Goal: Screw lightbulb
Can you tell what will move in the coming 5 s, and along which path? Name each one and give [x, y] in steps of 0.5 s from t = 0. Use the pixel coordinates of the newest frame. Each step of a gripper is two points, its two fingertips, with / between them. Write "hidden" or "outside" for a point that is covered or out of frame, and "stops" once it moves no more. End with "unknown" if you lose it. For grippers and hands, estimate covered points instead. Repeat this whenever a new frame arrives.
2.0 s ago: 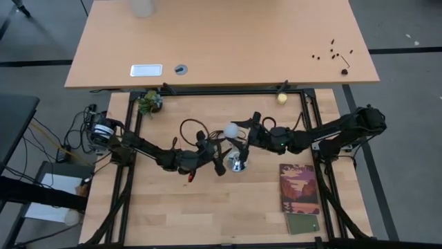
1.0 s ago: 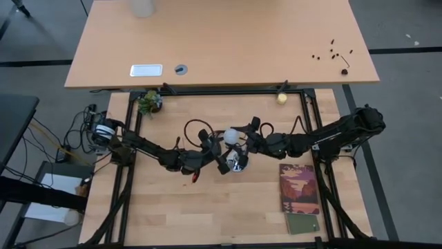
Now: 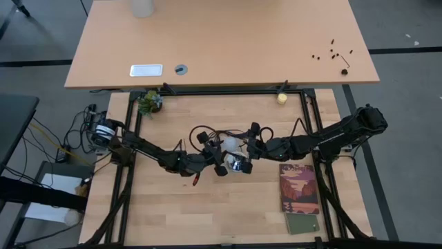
white lightbulb: [230, 145] [229, 144] [229, 144] [229, 144] [229, 142] [229, 144] [230, 142] [229, 140] [230, 137] [238, 138] [244, 143]
robot's left gripper: [227, 139]/[231, 145] [226, 138]/[230, 145] [225, 139]/[229, 145] [226, 139]/[230, 146] [224, 139]/[228, 145] [225, 141]/[227, 147] [225, 138]/[227, 144] [224, 136]/[226, 141] [220, 137]/[224, 142] [217, 139]/[221, 144] [225, 156]/[229, 165]
robot's right gripper: [228, 154]/[231, 137] [233, 154]/[236, 137] [231, 150]/[236, 134] [225, 150]/[230, 133] [226, 144]/[233, 128] [224, 147]/[229, 132] [222, 144]/[227, 130] [222, 142]/[226, 130] [225, 140]/[229, 128] [234, 143]/[236, 131] [243, 150]/[242, 138]

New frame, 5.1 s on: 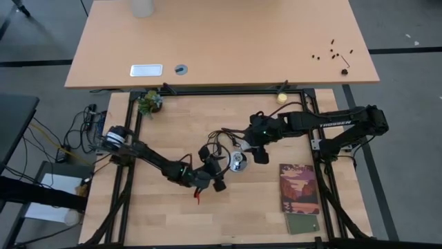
white lightbulb: [245, 144] [244, 147] hidden hidden hidden hidden hidden hidden hidden [239, 154] [236, 154]
robot's left gripper: [226, 157]/[230, 166] [227, 157]/[232, 166] [228, 157]/[233, 166] [230, 158]/[236, 166] [236, 153]/[241, 161] [237, 153]/[241, 159] [236, 152]/[241, 158] [236, 151]/[241, 157] [236, 151]/[241, 158] [234, 152]/[240, 161] [232, 149]/[239, 158]
robot's right gripper: [245, 152]/[244, 139] [245, 155]/[242, 143] [235, 158]/[231, 146] [235, 161]/[231, 149] [233, 162]/[230, 150] [238, 162]/[233, 150] [239, 163]/[235, 152] [238, 160]/[235, 149] [239, 156]/[235, 145] [244, 156]/[239, 145] [239, 158]/[236, 147]

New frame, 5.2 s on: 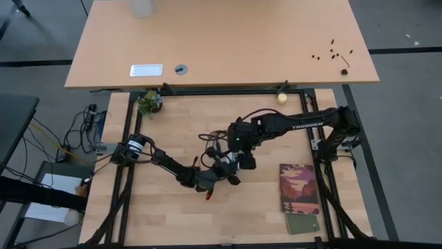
robot's left gripper: [234, 148]/[240, 156] [233, 147]/[239, 154] [230, 146]/[234, 150] [230, 146]/[233, 149] [228, 146]/[232, 149] [229, 147]/[232, 150] [229, 147]/[233, 150] [229, 147]/[234, 152] [229, 154]/[233, 159] [230, 166]/[234, 172] [231, 167]/[235, 173]
robot's right gripper: [237, 159]/[236, 147] [232, 159]/[233, 148] [230, 159]/[231, 148] [229, 157]/[231, 144] [230, 156]/[234, 143] [227, 157]/[231, 145] [229, 158]/[232, 148] [231, 157]/[233, 146] [233, 152]/[234, 141] [244, 156]/[242, 144] [243, 161]/[239, 149]

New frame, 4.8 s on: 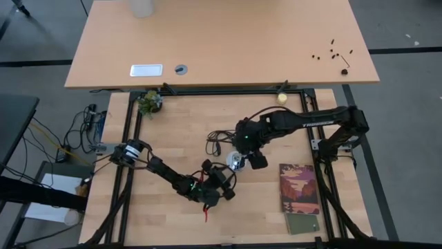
robot's left gripper: [230, 165]/[235, 172] [229, 167]/[234, 174] [226, 165]/[231, 171] [233, 157]/[237, 164] [235, 155]/[241, 165] [237, 153]/[241, 161] [238, 153]/[241, 160] stops
robot's right gripper: [244, 158]/[240, 147] [242, 162]/[236, 151] [239, 159]/[233, 149] [241, 159]/[234, 149] [241, 160]/[234, 150] [241, 161]/[235, 151] [240, 162]/[234, 152] [238, 163]/[233, 153] [233, 160]/[235, 149] [230, 156]/[237, 147] [228, 155]/[236, 145]

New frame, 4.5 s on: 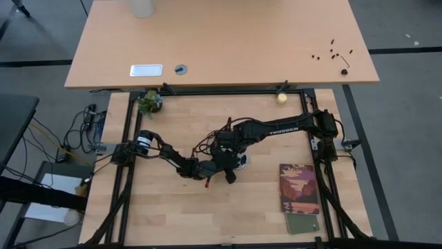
robot's right gripper: [230, 156]/[237, 147] [228, 155]/[236, 145] [228, 155]/[236, 142] [228, 147]/[233, 133] [248, 150]/[238, 136] [245, 152]/[231, 143] [241, 158]/[228, 150] [239, 159]/[230, 151] [237, 159]/[231, 149] [235, 163]/[235, 151] [231, 161]/[237, 150]

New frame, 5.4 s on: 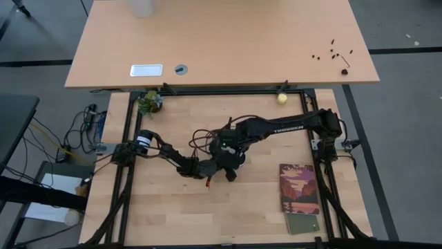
white lightbulb: [233, 150] [243, 149] [258, 147] [291, 140] [286, 142] [286, 143] hidden hidden hidden [249, 140] [234, 140]
robot's left gripper: [235, 151]/[239, 157] [235, 151]/[239, 157] [235, 151]/[239, 157] [232, 150]/[239, 160] [234, 150]/[241, 161] [244, 150]/[250, 162] [240, 151]/[247, 163] [240, 153]/[246, 163] [250, 160]/[254, 171] [229, 148]/[234, 157] [232, 137]/[239, 145]
robot's right gripper: [231, 157]/[236, 145] [235, 155]/[239, 141] [246, 151]/[249, 137] [270, 144]/[277, 132] [285, 148]/[291, 136] [285, 151]/[286, 138] [283, 153]/[282, 141] [280, 149]/[280, 145] [261, 140]/[262, 136] [248, 135]/[249, 131] [228, 134]/[229, 129]

